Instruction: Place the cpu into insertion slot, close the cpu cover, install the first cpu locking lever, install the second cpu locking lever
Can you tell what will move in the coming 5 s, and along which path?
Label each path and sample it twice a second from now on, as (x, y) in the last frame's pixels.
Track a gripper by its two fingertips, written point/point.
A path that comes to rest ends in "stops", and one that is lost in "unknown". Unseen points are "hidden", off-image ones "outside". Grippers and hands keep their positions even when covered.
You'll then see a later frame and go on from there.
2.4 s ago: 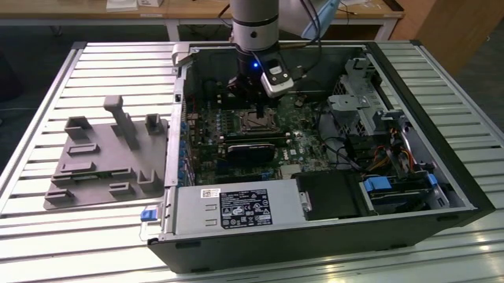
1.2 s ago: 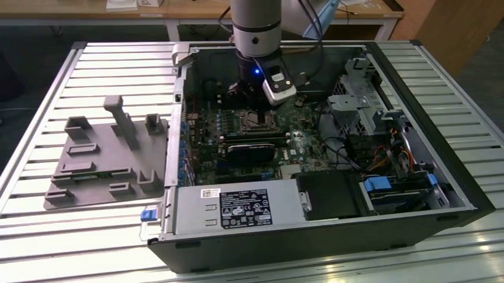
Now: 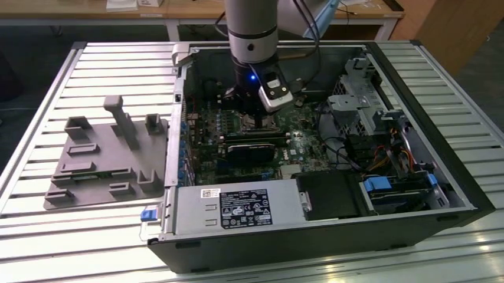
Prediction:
gripper: (260, 129)/(259, 129) (257, 131)/(256, 131) (255, 132)/(254, 132) (253, 132)/(253, 132) (253, 131)/(253, 131) (253, 133)/(253, 133) (252, 133)/(252, 133) (250, 134)/(249, 134) stops

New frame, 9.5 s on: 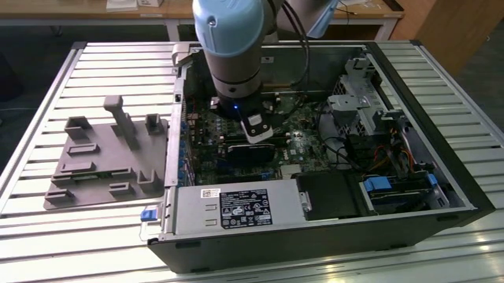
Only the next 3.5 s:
gripper: (246, 129)/(246, 129) (254, 128)/(253, 128) (260, 128)/(260, 128) (260, 127)/(259, 127) (259, 123)/(259, 123) (260, 121)/(259, 121) stops

